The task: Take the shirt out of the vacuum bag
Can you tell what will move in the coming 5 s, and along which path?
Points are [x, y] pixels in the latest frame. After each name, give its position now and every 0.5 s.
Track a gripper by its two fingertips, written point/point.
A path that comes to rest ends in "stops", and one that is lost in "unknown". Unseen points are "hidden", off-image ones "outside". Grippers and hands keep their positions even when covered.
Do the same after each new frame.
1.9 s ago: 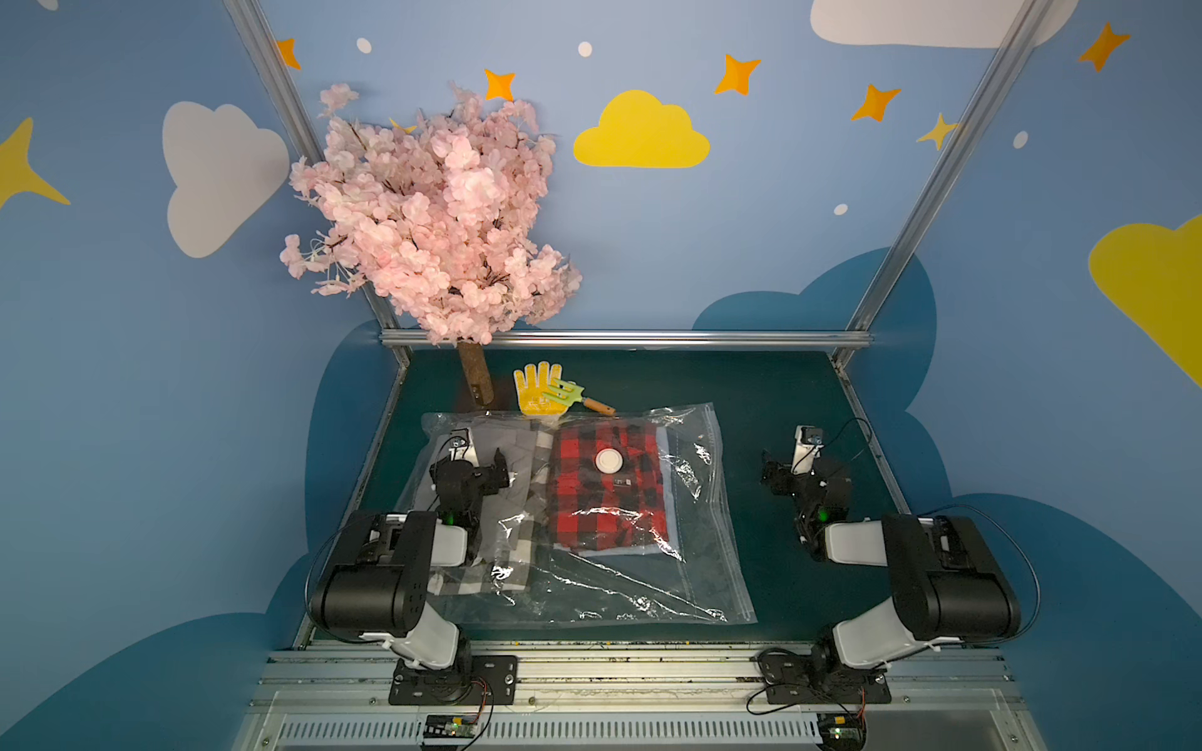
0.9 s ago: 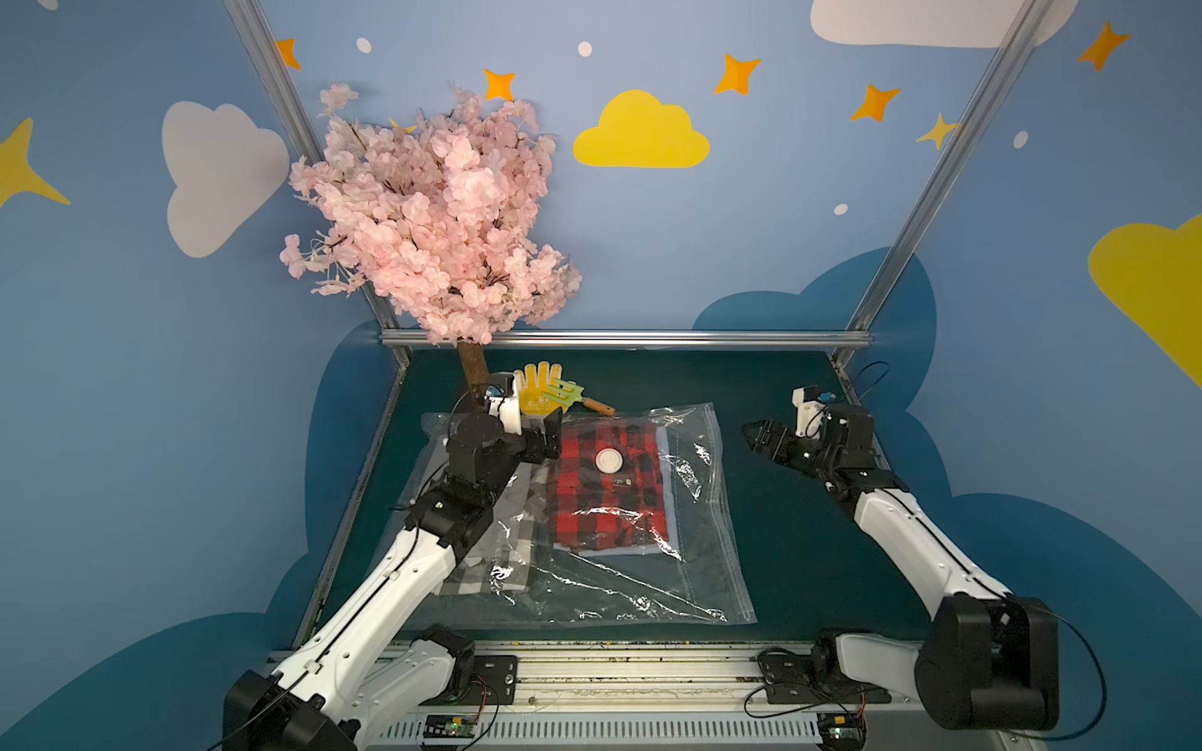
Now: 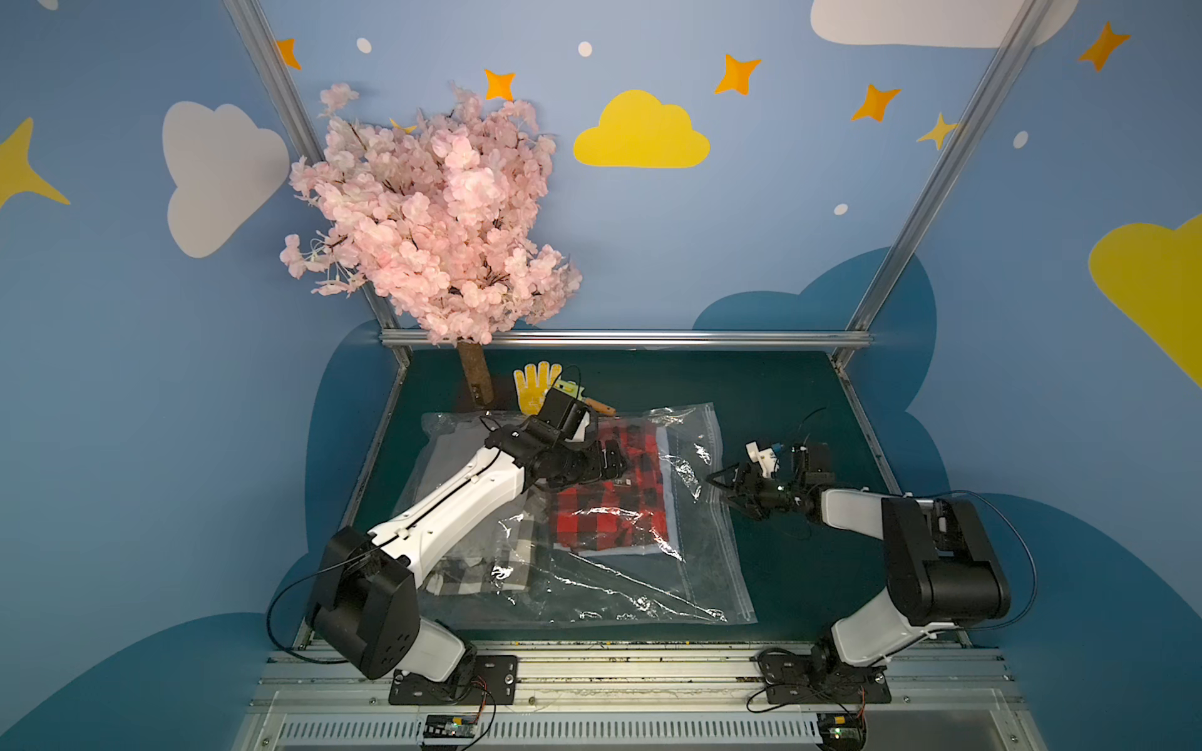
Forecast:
left gripper: [618, 445]/[622, 467] [613, 457]/[619, 479] [612, 455]/[617, 478] [641, 443]/[643, 466] [695, 428]/[695, 452] [717, 434]/[716, 458] [725, 469]/[716, 484] [712, 477]/[701, 494] [687, 473]/[674, 494] [686, 462]/[684, 483] [704, 446]/[705, 469]
right gripper: [710, 477]/[723, 498] [699, 480]/[720, 499] [691, 504]/[717, 520] [693, 531]/[718, 548] [693, 552]/[714, 575] [693, 565]/[712, 593] [689, 567]/[712, 599] [680, 561]/[712, 597] [704, 529]/[723, 559] [708, 536]/[731, 559] [707, 551]/[732, 572]

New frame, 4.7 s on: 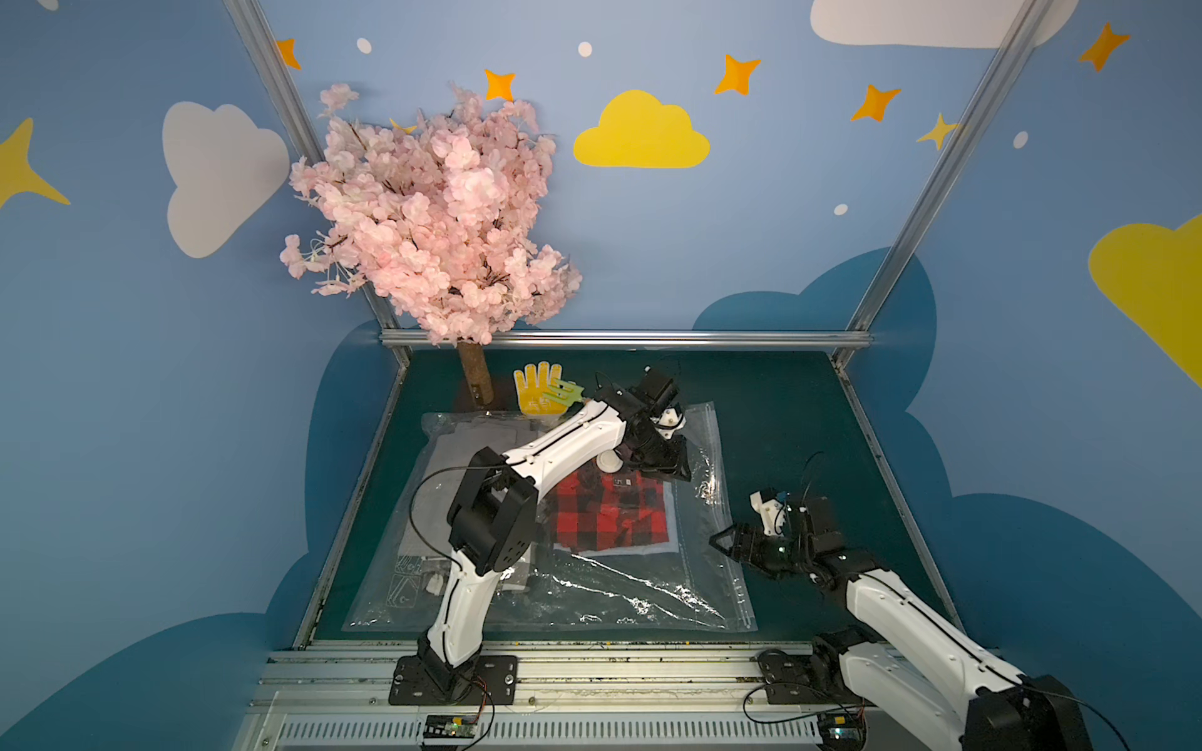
left gripper: [686, 458]/[687, 479] [716, 437]/[717, 462] [728, 455]/[725, 478] [727, 478]/[719, 497] [722, 499]/[711, 513] [721, 516]/[708, 525] [708, 531]/[697, 539] [682, 492]/[665, 516] [682, 487]/[671, 513] [704, 476]/[699, 501] [722, 490]/[714, 514]
right gripper: [710, 539]/[734, 559] [704, 559]/[731, 580] [700, 563]/[731, 591] [698, 564]/[729, 595] [695, 563]/[728, 595] [692, 557]/[725, 590] [689, 554]/[723, 588] [686, 546]/[719, 576] [692, 548]/[724, 576] [705, 548]/[732, 578] [756, 506]/[776, 526]

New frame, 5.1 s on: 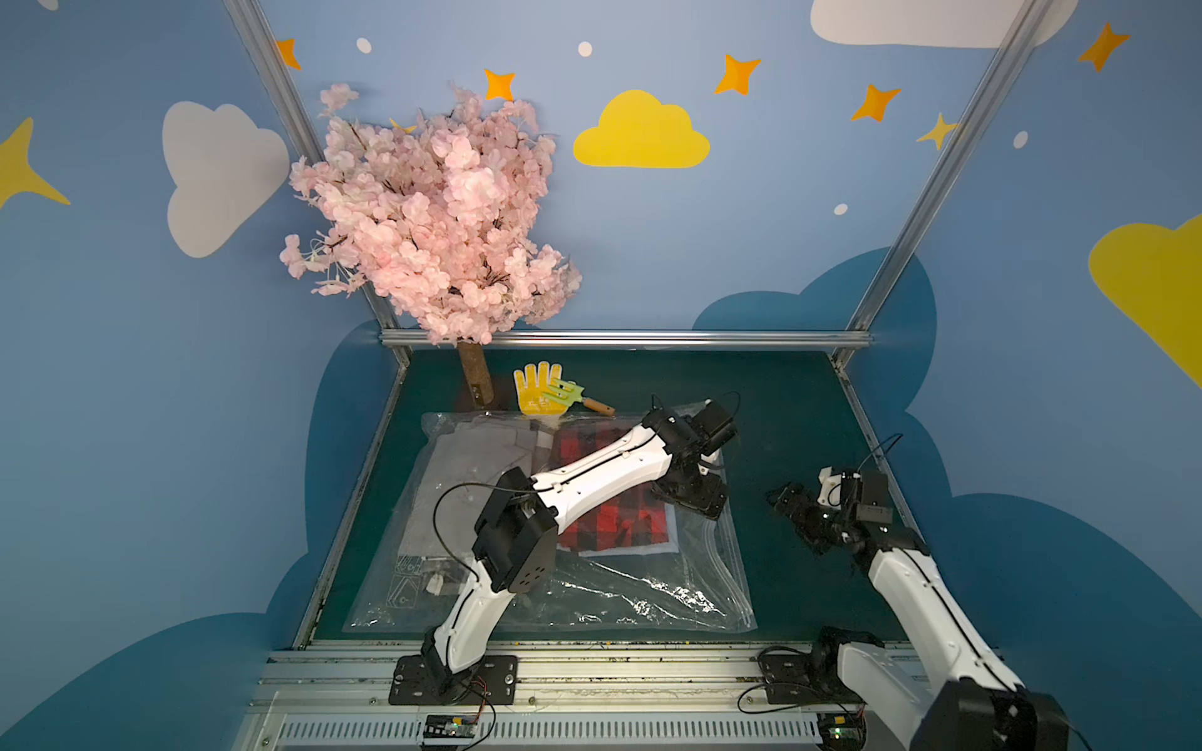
left gripper: [725, 494]/[716, 518] [721, 514]/[710, 530] [698, 521]/[687, 529] [686, 524]/[675, 532] [660, 528]/[650, 536] [636, 536]/[625, 544] stops
right gripper: [768, 496]/[787, 513] [763, 500]/[779, 518] [725, 510]/[739, 527] [712, 496]/[721, 512] [685, 493]/[691, 510] [666, 492]/[671, 509] [658, 487]/[664, 502] [650, 483]/[654, 493] [661, 486]/[664, 493] [663, 477]/[667, 485] [667, 473]/[671, 481]

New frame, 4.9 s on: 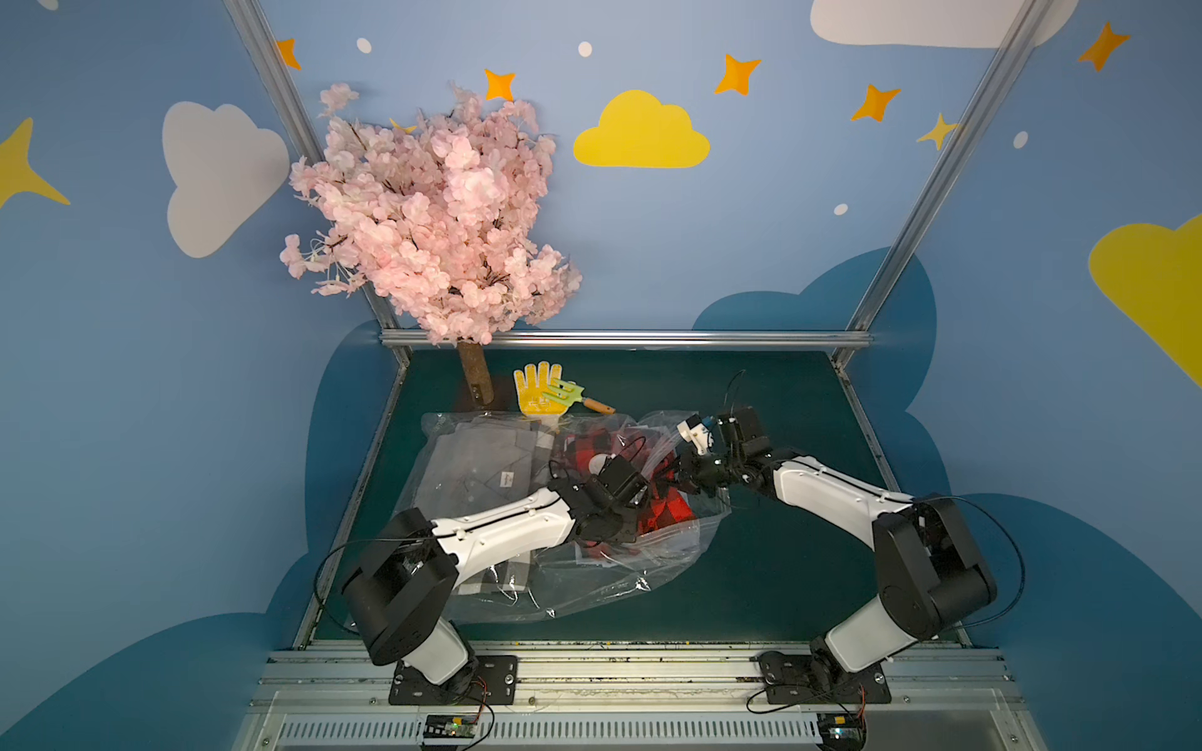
red and black plaid shirt: [625, 488] [627, 488] [655, 482] [713, 445] [744, 408] [764, 464] [771, 494] [765, 518] stops
left gripper: [629, 535]/[620, 541] [628, 530]/[618, 536] [626, 521]/[618, 527] [620, 520]/[613, 526] [620, 522]/[612, 527] [618, 525]/[611, 531] [618, 516]/[610, 522] [598, 497]/[591, 504] [585, 490]/[579, 498] [580, 490]/[575, 498] [570, 485]/[565, 492]
right gripper: [667, 473]/[670, 481] [670, 475]/[674, 482] [682, 452]/[686, 460] [749, 411]/[753, 419] [785, 375]/[789, 382] [810, 437]/[812, 444] [820, 491]/[822, 498] [810, 522]/[813, 531] [807, 506]/[816, 527] [798, 483]/[814, 510] [772, 486]/[792, 512]

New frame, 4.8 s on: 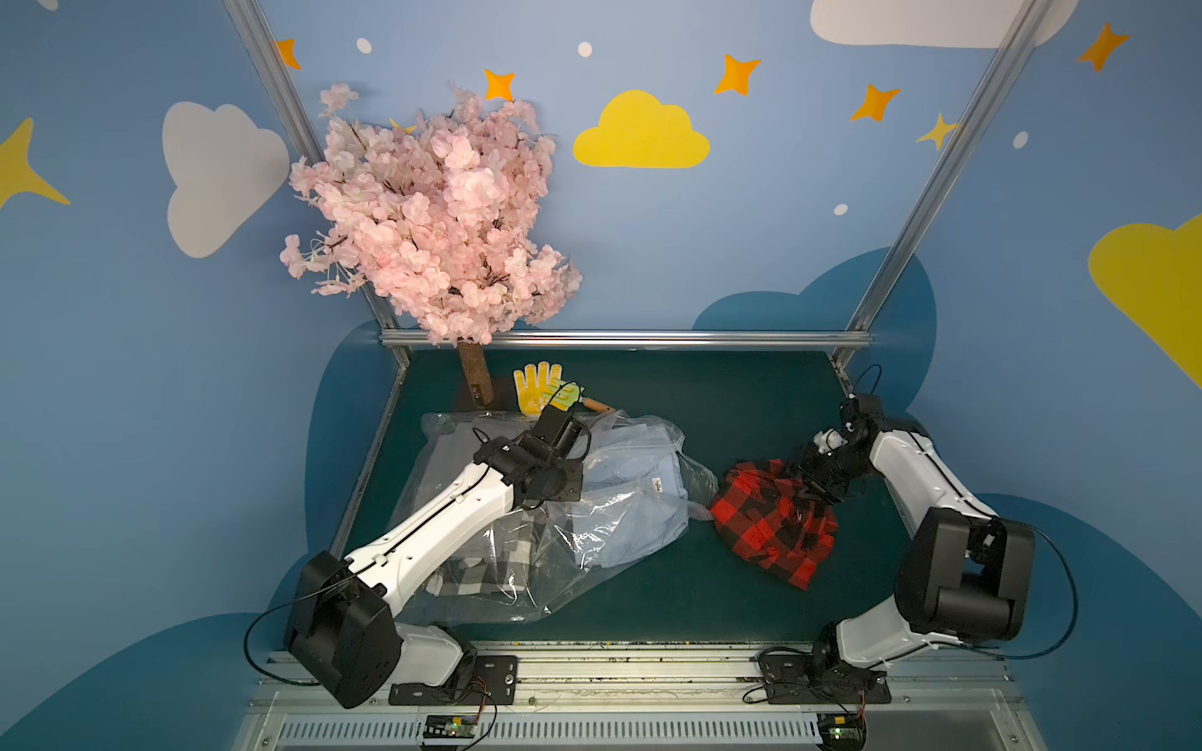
red and black plaid shirt: [774, 520] [755, 524] [736, 528] [729, 528] [730, 522] [734, 514] [753, 447] [755, 447] [754, 450] [760, 456] [765, 463]
light blue shirt: [627, 494] [617, 494] [607, 494] [603, 494] [603, 494] [603, 494] [607, 496] stops
left gripper: [579, 490]/[573, 498] [560, 478]/[556, 486] [542, 467]/[538, 474] [534, 463]/[531, 470] [536, 466]/[532, 473] [543, 471]/[539, 479] [545, 486]/[541, 494] [543, 496]/[540, 503] [539, 504]/[535, 511] stops
right gripper: [791, 475]/[809, 501] [750, 499]/[772, 523] [709, 524]/[734, 545] [717, 499]/[742, 519] [743, 468]/[765, 484] [751, 475]/[766, 483] [740, 404]/[757, 411] [731, 437]/[758, 450] [716, 475]/[741, 484] [718, 476]/[741, 482] [731, 473]/[755, 481]

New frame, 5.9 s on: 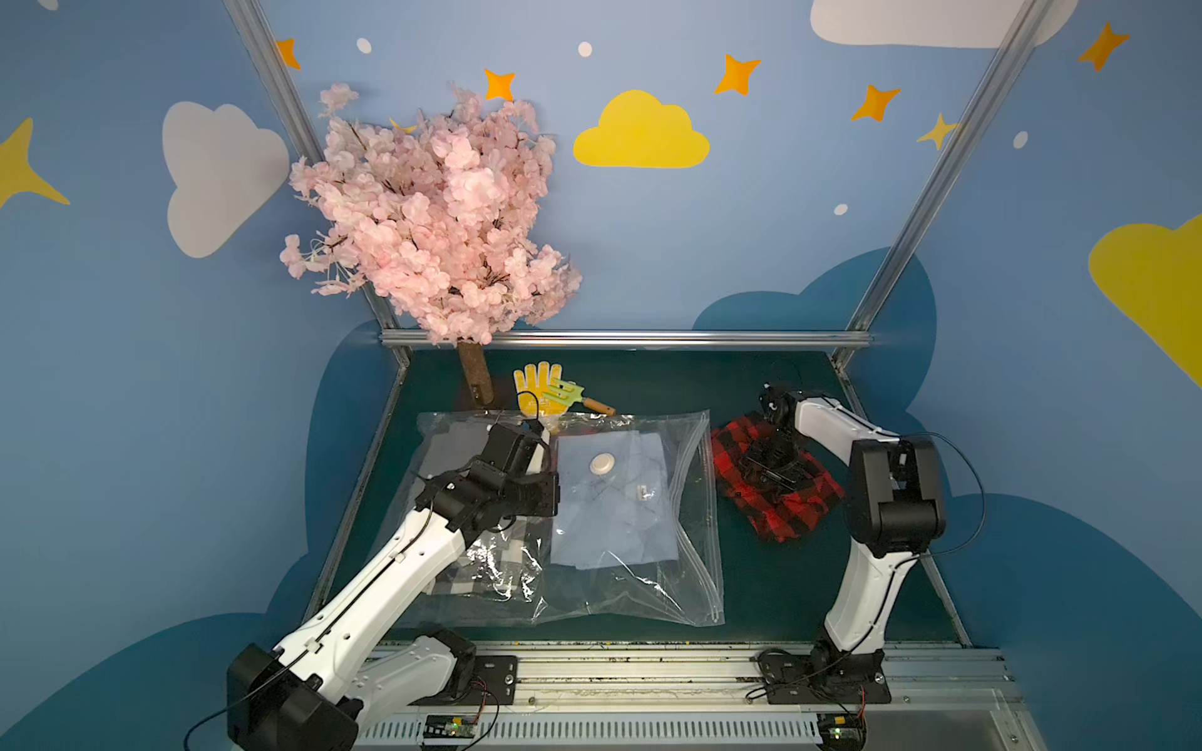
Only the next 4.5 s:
red and black plaid shirt: [774, 475] [766, 445] [759, 434] [760, 431] [762, 429] [761, 428] [761, 417] [759, 401] stops
left gripper: [558, 494]/[552, 514] [603, 499]/[594, 526] [676, 484]/[667, 511] [676, 496]/[668, 515] [676, 509]/[668, 519] [646, 503]/[639, 510] [618, 500]/[610, 508] [608, 503]/[600, 510] [605, 507]/[598, 514] [599, 514]/[592, 522]
right gripper: [755, 467]/[779, 479] [748, 430]/[770, 437] [736, 407]/[757, 415] [758, 443]/[777, 458] [780, 478]/[797, 500] [785, 478]/[801, 502] [791, 446]/[803, 463] [795, 413]/[806, 431] [782, 401]/[799, 421] [740, 396]/[764, 407]

